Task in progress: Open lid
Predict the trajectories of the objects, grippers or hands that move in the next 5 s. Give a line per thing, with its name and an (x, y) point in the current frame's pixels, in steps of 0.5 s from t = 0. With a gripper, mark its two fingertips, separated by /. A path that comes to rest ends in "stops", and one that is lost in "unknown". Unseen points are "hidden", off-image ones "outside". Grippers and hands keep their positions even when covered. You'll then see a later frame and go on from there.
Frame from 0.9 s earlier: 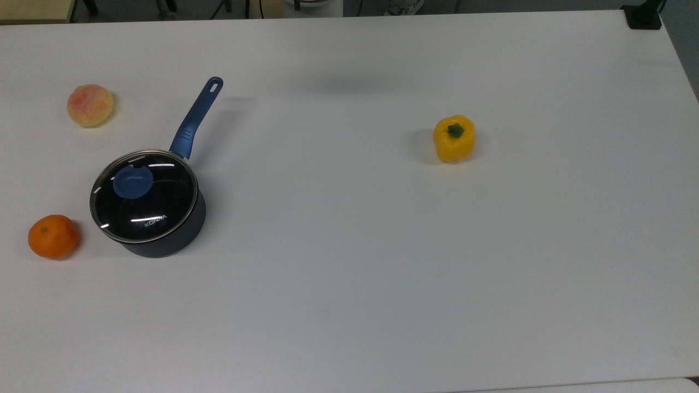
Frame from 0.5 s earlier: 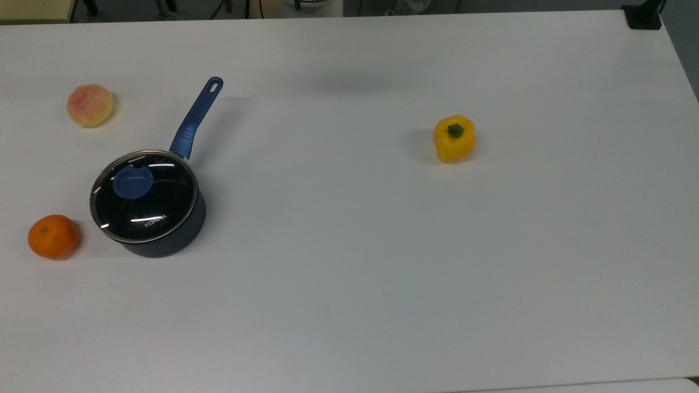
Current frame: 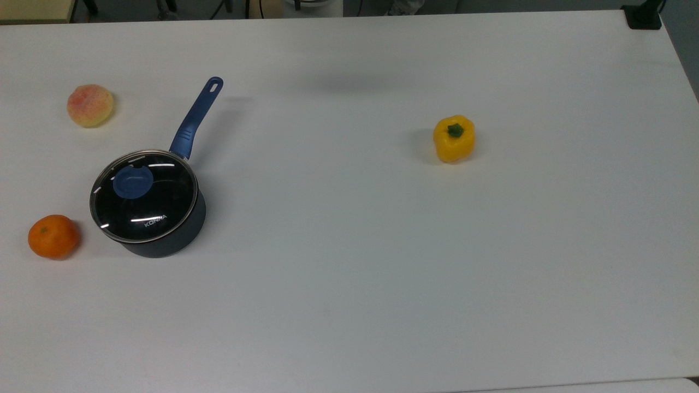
glass lid with blue knob: (143, 196) (143, 196) (143, 196) (143, 196) (143, 196) (143, 196) (143, 196) (143, 196) (137, 196) (138, 183) (167, 101)
gripper: (231, 10)/(292, 9) (227, 15)/(286, 14) (219, 30)/(277, 33) (159, 46)/(218, 56) (102, 78)/(159, 95) (107, 135)/(160, 152) (105, 158)/(156, 175) (104, 169)/(155, 186) (112, 177)/(147, 188) (106, 168)/(143, 180) (137, 80)/(178, 88)

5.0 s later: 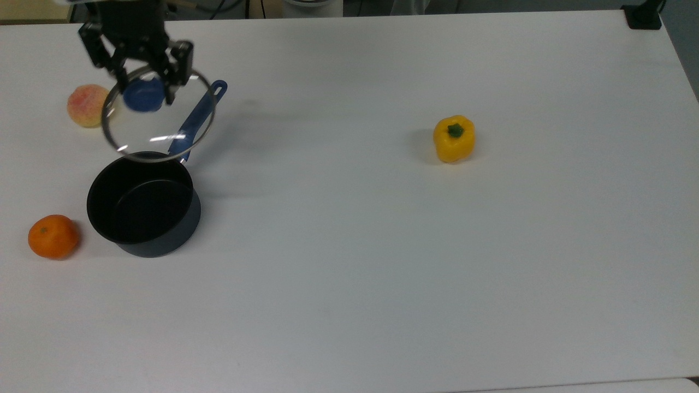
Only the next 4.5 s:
glass lid with blue knob: (158, 112) (240, 12) (289, 43) (322, 76) (321, 104) stops
gripper: (130, 89)/(170, 98) outside (293, 21)/(323, 11) (303, 65)/(333, 59) (302, 93)/(331, 88) (298, 92)/(338, 88) (292, 54)/(340, 53) outside outside (222, 4)/(283, 2)

